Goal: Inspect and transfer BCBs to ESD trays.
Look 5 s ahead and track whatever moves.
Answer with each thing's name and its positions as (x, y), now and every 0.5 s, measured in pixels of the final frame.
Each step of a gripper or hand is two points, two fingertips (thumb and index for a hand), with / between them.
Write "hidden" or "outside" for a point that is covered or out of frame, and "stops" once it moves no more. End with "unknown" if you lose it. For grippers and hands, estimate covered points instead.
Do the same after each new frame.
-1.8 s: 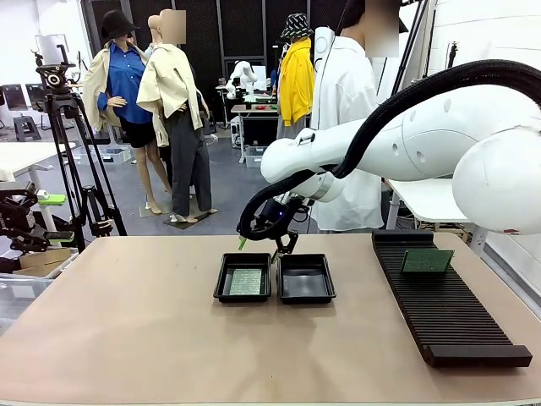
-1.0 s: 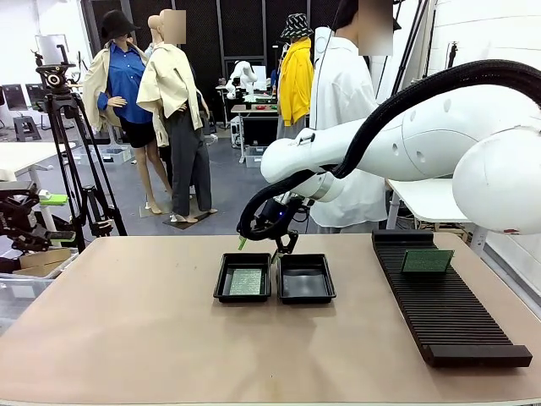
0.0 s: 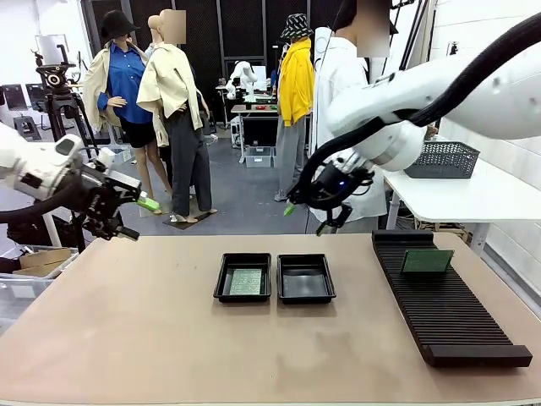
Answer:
hand on the right: (434, 129)/(437, 133) outside (423, 134)/(425, 140) (392, 177)/(390, 182) (361, 220)/(356, 225) (355, 217)/(349, 222) (346, 212)/(340, 217) (349, 211)/(344, 216) (359, 203)/(354, 208) (394, 170)/(394, 175) (429, 136)/(433, 142)
robot's left gripper: (158, 210)/(140, 237) (190, 223)/(163, 243) (208, 232)/(176, 247) (217, 251)/(182, 260) (220, 273)/(185, 277) (225, 283)/(190, 286) (230, 282)/(197, 285) (233, 275)/(200, 280) (234, 274)/(207, 281) (229, 279)/(218, 282) (224, 280)/(223, 280)
robot's right gripper: (318, 233)/(289, 214) (364, 221)/(341, 194) (405, 226)/(390, 194) (433, 233)/(424, 197) (441, 236)/(437, 199) stops

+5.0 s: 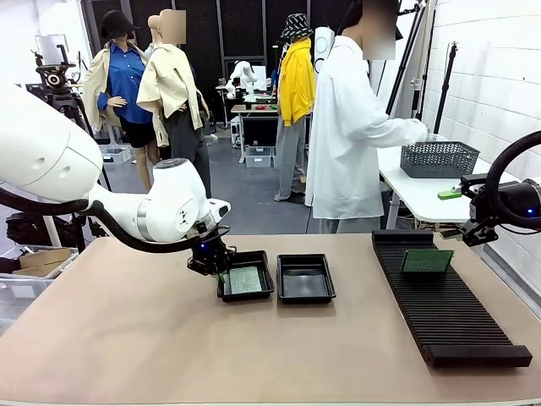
black plastic tray: (245, 276) (245, 277) (245, 277) (234, 275) (214, 276) (193, 278) (174, 282) (149, 283) (124, 285) (101, 285) (79, 284)
green circuit board: (245, 280) (245, 281) (245, 281) (235, 279) (218, 281) (200, 284) (182, 287) (157, 289) (133, 290) (110, 290) (88, 289)
green circuit board: hidden hidden hidden (451, 124) (452, 115) (453, 106) (449, 108) (449, 109) stops
hand on the left: outside outside outside outside outside (447, 102)/(452, 103) (451, 101)/(459, 98) (450, 101)/(458, 99) (449, 101)/(458, 100) (444, 104)/(452, 103) (435, 108)/(442, 108)
hand on the right: (429, 136)/(433, 142) (434, 150)/(438, 156) (434, 150)/(438, 156) (450, 126)/(454, 131) (455, 114)/(460, 118) (454, 109)/(459, 113) (440, 119)/(442, 122) (440, 120)/(443, 123) (440, 121)/(444, 124) (444, 118)/(449, 121) (451, 114)/(457, 116)
robot's left gripper: (224, 280)/(223, 280) (224, 280)/(223, 281) (224, 280)/(223, 281) (212, 275)/(212, 275) (192, 278)/(191, 278) (171, 278)/(170, 278) (153, 281)/(152, 282) (132, 279)/(131, 279) (106, 284)/(105, 284) (73, 288)/(72, 288) (48, 289)/(47, 289)

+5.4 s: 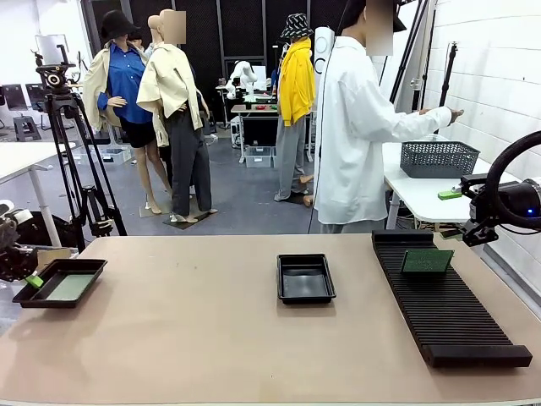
green circuit board: (453, 113) (452, 115) (453, 113) (453, 113) (452, 109) (451, 106) (451, 104) (452, 103) (455, 102) (449, 102) hidden
hand on the left: (429, 111)/(434, 112) (429, 112)/(435, 112) (434, 114)/(441, 115) (435, 114)/(442, 116) (436, 113)/(443, 113) (440, 108)/(447, 107) (444, 103)/(451, 101) (445, 103)/(453, 100) (441, 102)/(448, 99) (433, 105)/(441, 105) outside
hand on the right: (456, 111)/(463, 112) (451, 109)/(458, 112) (451, 116)/(454, 120) (451, 118)/(454, 122) (451, 117)/(455, 121) (450, 113)/(455, 117) (449, 109)/(453, 111) (450, 107)/(455, 109) (452, 105)/(459, 107) (449, 106)/(454, 108) outside
robot's left gripper: (39, 287)/(38, 287) (41, 285)/(40, 286) (48, 277)/(33, 284) (46, 252)/(18, 267) (49, 247)/(18, 263) (49, 247)/(18, 264) (49, 248)/(18, 264) (49, 248)/(18, 264) (50, 242)/(21, 260) (57, 217)/(40, 245) (58, 210)/(48, 241)

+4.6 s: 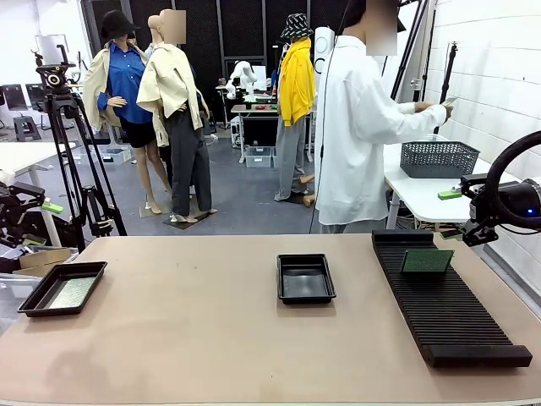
hand on the right: (449, 106)/(453, 108) outside outside outside (385, 156)/(384, 162) (354, 193)/(350, 198) (331, 210)/(326, 216) (341, 209)/(336, 215) (353, 210)/(348, 216) (362, 213)/(357, 219) (365, 214)/(360, 220)
robot's left gripper: (60, 214)/(44, 243) (54, 210)/(46, 242) (33, 209)/(36, 243) stops
robot's right gripper: (442, 236)/(440, 199) (442, 236)/(440, 199) (442, 236)/(440, 199) (442, 236)/(440, 199) (443, 237)/(436, 206) (439, 227)/(429, 214) (442, 211)/(439, 218) (446, 206)/(455, 223) (440, 215)/(454, 234) (440, 215)/(453, 234) (437, 217)/(449, 236)

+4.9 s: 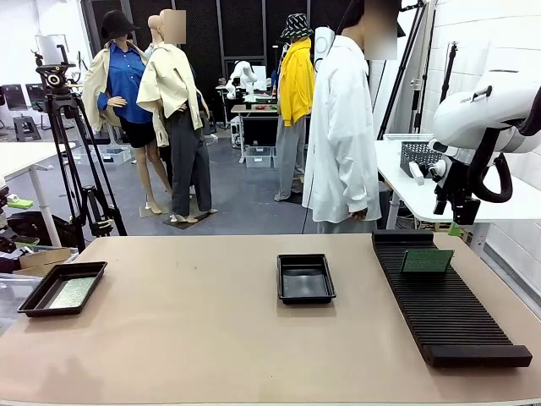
green circuit board: (427, 261) (427, 261) (427, 261) (427, 261) (427, 261) (427, 261) (427, 261) (427, 260) (426, 259) (425, 255) (425, 247)
robot's right gripper: (438, 216)/(451, 235) (432, 223)/(443, 242) (421, 234)/(432, 253) (419, 240)/(430, 258) (418, 244)/(431, 263) (419, 245)/(430, 261) (419, 248)/(428, 262) (419, 250)/(427, 262) (423, 257)/(424, 259) stops

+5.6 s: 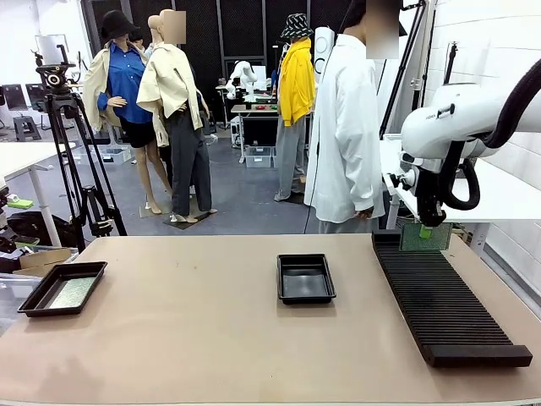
green circuit board: (425, 237) (415, 238) (382, 234) (358, 238) (338, 243) (320, 249) (312, 255) (304, 261) (301, 268) stops
robot's right gripper: (424, 237)/(424, 237) (415, 236)/(415, 237) (379, 233)/(378, 233) (357, 241)/(356, 241) (335, 240)/(335, 239) (320, 244)/(319, 244) (309, 252)/(308, 252) (303, 257)/(303, 256) (300, 264)/(300, 263) stops

